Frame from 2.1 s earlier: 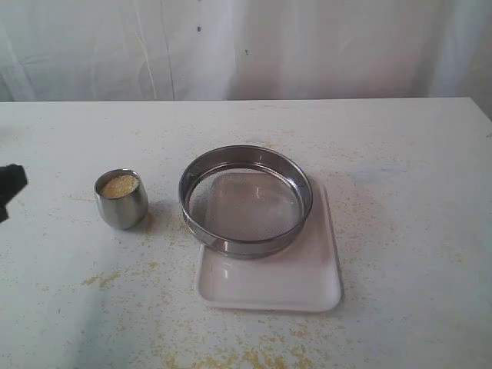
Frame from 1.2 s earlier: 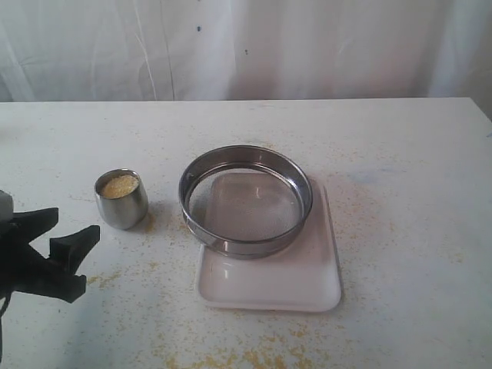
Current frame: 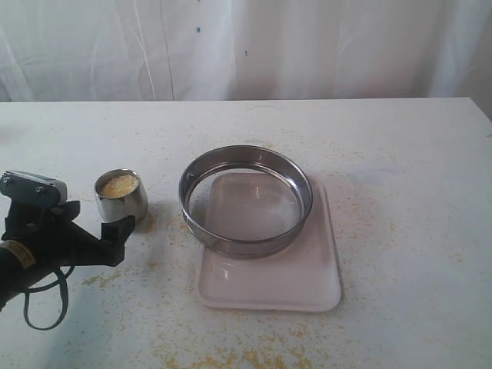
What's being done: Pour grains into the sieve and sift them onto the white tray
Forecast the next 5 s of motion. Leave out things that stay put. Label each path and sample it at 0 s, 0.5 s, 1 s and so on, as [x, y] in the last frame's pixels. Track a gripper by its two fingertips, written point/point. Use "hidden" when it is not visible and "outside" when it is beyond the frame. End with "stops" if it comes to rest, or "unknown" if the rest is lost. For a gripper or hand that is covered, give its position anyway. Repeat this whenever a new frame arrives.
small steel cup: [121, 199] [121, 199] [121, 199] [121, 199] [122, 200] [125, 196] [144, 176] [181, 159] [207, 149] [216, 140] [220, 134]
robot's left gripper: [43, 156]/[102, 158] [60, 148]/[116, 150] [69, 140]/[123, 142] [76, 140]/[128, 142] [80, 140]/[125, 142] [85, 141]/[130, 146] [80, 112]/[128, 121] [147, 67]/[192, 100] [175, 53]/[202, 104] [191, 68]/[189, 124] [210, 55]/[176, 99]

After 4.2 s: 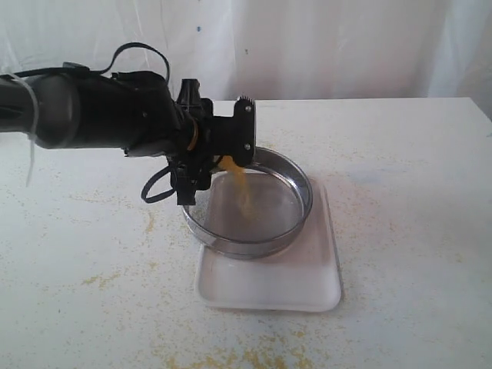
small steel cup: [214, 144] [218, 137] [221, 131] [211, 127] [146, 135] [105, 153] [99, 188] [94, 209] [92, 209] stops
robot's left gripper: [185, 61]/[198, 116] [196, 59]/[181, 113] [227, 61]/[183, 95] [244, 63]/[196, 94] outside/[173, 33] [63, 125]/[115, 138] [46, 130]/[100, 137] [45, 155]/[97, 159] [42, 153]/[95, 156] [34, 147]/[100, 151] outside/[73, 148]

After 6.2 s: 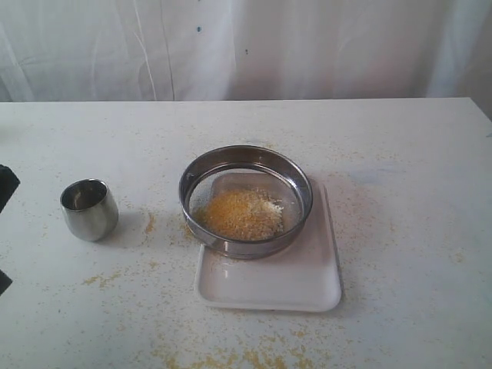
robot's right gripper: outside outside outside outside outside outside outside outside [415, 117]/[437, 113] [292, 119]/[331, 110] [282, 157]/[315, 147]

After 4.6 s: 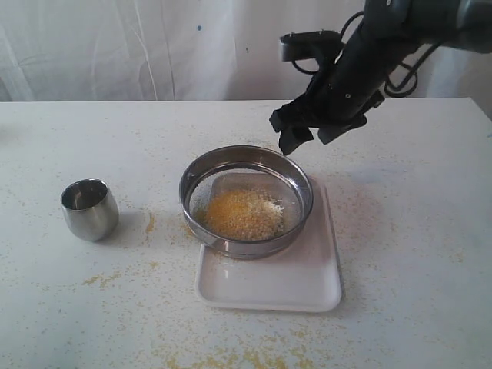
round metal sieve: [246, 201] [246, 201] [246, 201] [246, 201] [247, 200] [250, 198] [253, 195] [260, 194] [270, 196] [269, 209] [269, 206]
robot's right gripper: [289, 130]/[326, 121] [281, 164]/[314, 154] [285, 178]/[306, 171] [288, 179]/[305, 173] [287, 184]/[304, 178] [289, 182]/[296, 180] [295, 173]/[300, 172] [309, 164]/[311, 163] [316, 161]/[318, 160] [325, 167]/[327, 166] [314, 163]/[317, 162]

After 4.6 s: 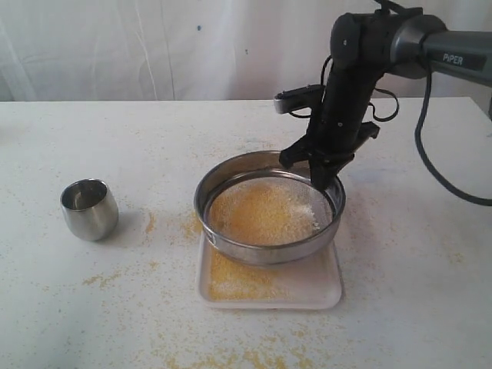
round metal sieve: [269, 208] [269, 205] [270, 202] [274, 201] [271, 200] [270, 194] [273, 180] [274, 170] [271, 175] [267, 179] [290, 172]
robot's right gripper: [323, 170]/[325, 169] [319, 161]/[321, 160] [317, 160]/[320, 159] [327, 154]/[329, 153] [317, 153]/[319, 152] [323, 147]/[326, 146] [326, 144]/[328, 143] [314, 146]/[316, 145] [340, 143]/[342, 142] [323, 140]/[326, 139] [339, 141]/[342, 140]

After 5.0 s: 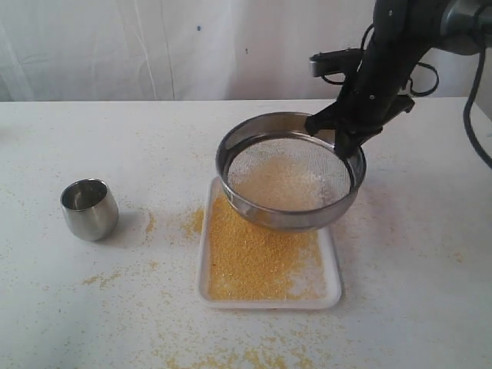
round metal sieve: [291, 171] [285, 180] [279, 187] [273, 193] [278, 176] [278, 183] [269, 184] [274, 178] [286, 172] [267, 192] [288, 183]
robot's right gripper: [341, 138]/[344, 138] [322, 151]/[324, 150] [338, 143]/[341, 142] [335, 143]/[338, 142] [307, 149]/[309, 148] [337, 137]/[339, 136] [324, 144]/[325, 143] [317, 149]/[319, 148] [340, 138]/[343, 137] [318, 143]/[320, 142] [337, 147]/[340, 146]

